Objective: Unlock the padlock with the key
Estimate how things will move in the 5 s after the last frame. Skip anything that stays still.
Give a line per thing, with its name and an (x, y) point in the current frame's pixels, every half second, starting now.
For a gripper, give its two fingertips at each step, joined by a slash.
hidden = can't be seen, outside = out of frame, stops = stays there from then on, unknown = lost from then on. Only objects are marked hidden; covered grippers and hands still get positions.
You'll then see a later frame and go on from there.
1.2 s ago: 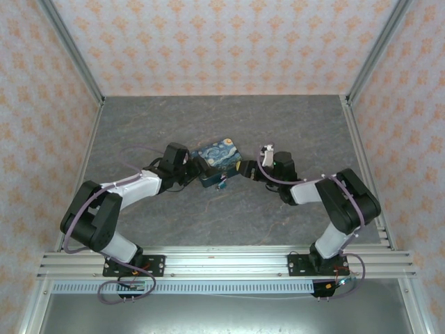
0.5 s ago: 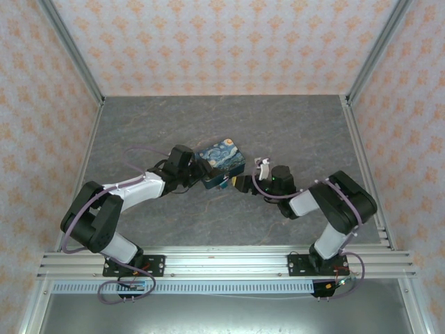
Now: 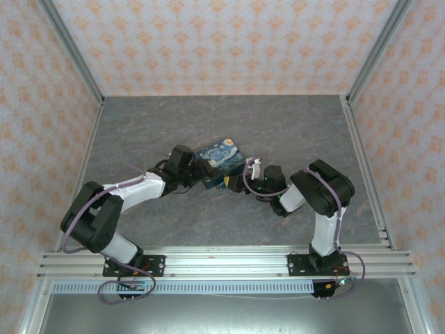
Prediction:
small teal padlock with key: (224, 183) (222, 184) (223, 184) (225, 184) (230, 181) (237, 179) (243, 190) (249, 201) (254, 209) stops
robot's left gripper: (200, 176)/(209, 169) (200, 176)/(209, 169) (201, 177)/(210, 169) (200, 176)/(209, 169) (200, 177)/(209, 169) (194, 178)/(207, 168) (167, 166)/(186, 156) (161, 171)/(181, 161) (156, 170)/(177, 160) (125, 159)/(151, 149) (128, 156)/(154, 150)
robot's right gripper: (225, 179)/(233, 178) (222, 179)/(228, 178) (225, 180)/(227, 180) (227, 181)/(227, 181) (235, 176)/(235, 176) (243, 173)/(243, 173) (254, 190)/(254, 190) (258, 207)/(258, 207) (260, 187)/(273, 189) (297, 155)/(320, 162) (304, 157)/(327, 164)

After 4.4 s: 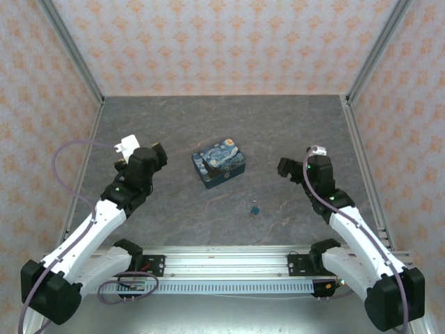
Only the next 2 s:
robot's left gripper: (129, 158)/(154, 147) (127, 158)/(153, 151) (131, 147)/(158, 145) (134, 158)/(159, 157) (131, 155)/(155, 152)
robot's right gripper: (285, 161)/(308, 167) (305, 157)/(328, 164) (300, 152)/(322, 158) stops

